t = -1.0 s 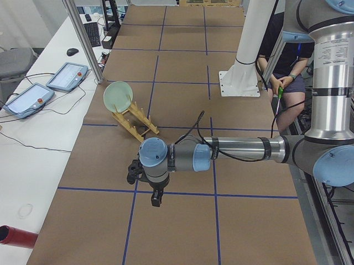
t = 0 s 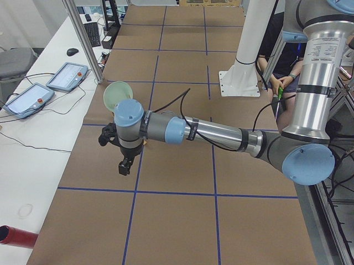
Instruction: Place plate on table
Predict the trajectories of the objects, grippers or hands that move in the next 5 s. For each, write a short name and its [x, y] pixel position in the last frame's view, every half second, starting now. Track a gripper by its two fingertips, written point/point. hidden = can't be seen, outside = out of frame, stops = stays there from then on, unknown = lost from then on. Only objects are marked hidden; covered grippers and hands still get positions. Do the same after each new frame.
pale green plate: [118, 97] [118, 97] [118, 97] [118, 97] [118, 97] [118, 97] [117, 97] [116, 97] [113, 89] [119, 78] [132, 75]
black robot gripper: [123, 175]/[126, 171] [122, 149]/[125, 145] [121, 122]/[123, 118] [120, 107]/[123, 103] [121, 101]/[124, 97] [121, 95]/[124, 92] [121, 93]/[124, 90] [121, 91]/[123, 89] [118, 81]/[120, 80] [121, 67]/[123, 65] [133, 62]/[135, 60]

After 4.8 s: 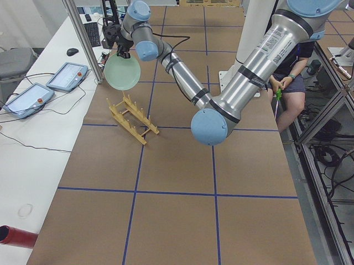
pale green plate: [122, 71] [148, 81] [168, 91] [174, 102] [179, 111] stops
black robot gripper: [123, 58]/[126, 56] [149, 69]/[150, 67] [168, 80]/[169, 77] [175, 90]/[176, 88] [178, 97]/[180, 94] [158, 90]/[163, 84] [142, 94]/[149, 85] [142, 135]/[148, 128] [142, 176]/[147, 170] [144, 209]/[148, 204] [152, 210]/[154, 205]

